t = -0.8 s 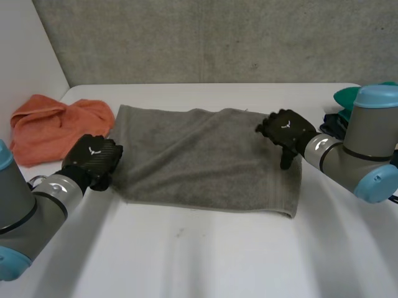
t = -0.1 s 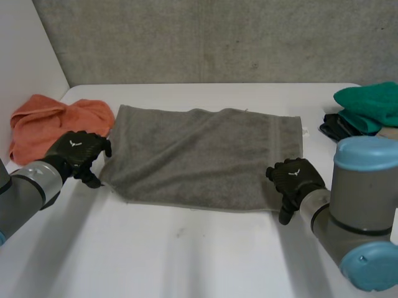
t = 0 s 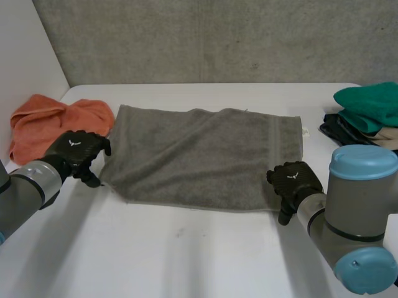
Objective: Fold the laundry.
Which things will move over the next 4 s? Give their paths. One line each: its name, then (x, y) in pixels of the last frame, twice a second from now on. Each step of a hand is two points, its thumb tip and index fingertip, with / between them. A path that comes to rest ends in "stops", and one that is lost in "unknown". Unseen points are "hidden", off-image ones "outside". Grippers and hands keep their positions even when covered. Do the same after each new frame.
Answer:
gray towel: (206, 160) (197, 150) (218, 132) (219, 136) (202, 151) (192, 117) (183, 34) (198, 117) (210, 183)
left robot hand: (97, 184)/(108, 153) (98, 189)/(114, 150) (135, 194)/(149, 155) (93, 156)/(103, 135) (43, 127)/(51, 112) (75, 66)/(83, 55) (57, 32)/(64, 24) (71, 121)/(88, 108) (83, 192)/(108, 176)
right robot hand: (282, 223)/(270, 181) (290, 168)/(279, 142) (296, 89)/(291, 72) (321, 99)/(313, 83) (358, 133)/(335, 115) (316, 69)/(308, 55) (322, 34)/(318, 21) (334, 117)/(320, 101) (343, 183)/(322, 165)

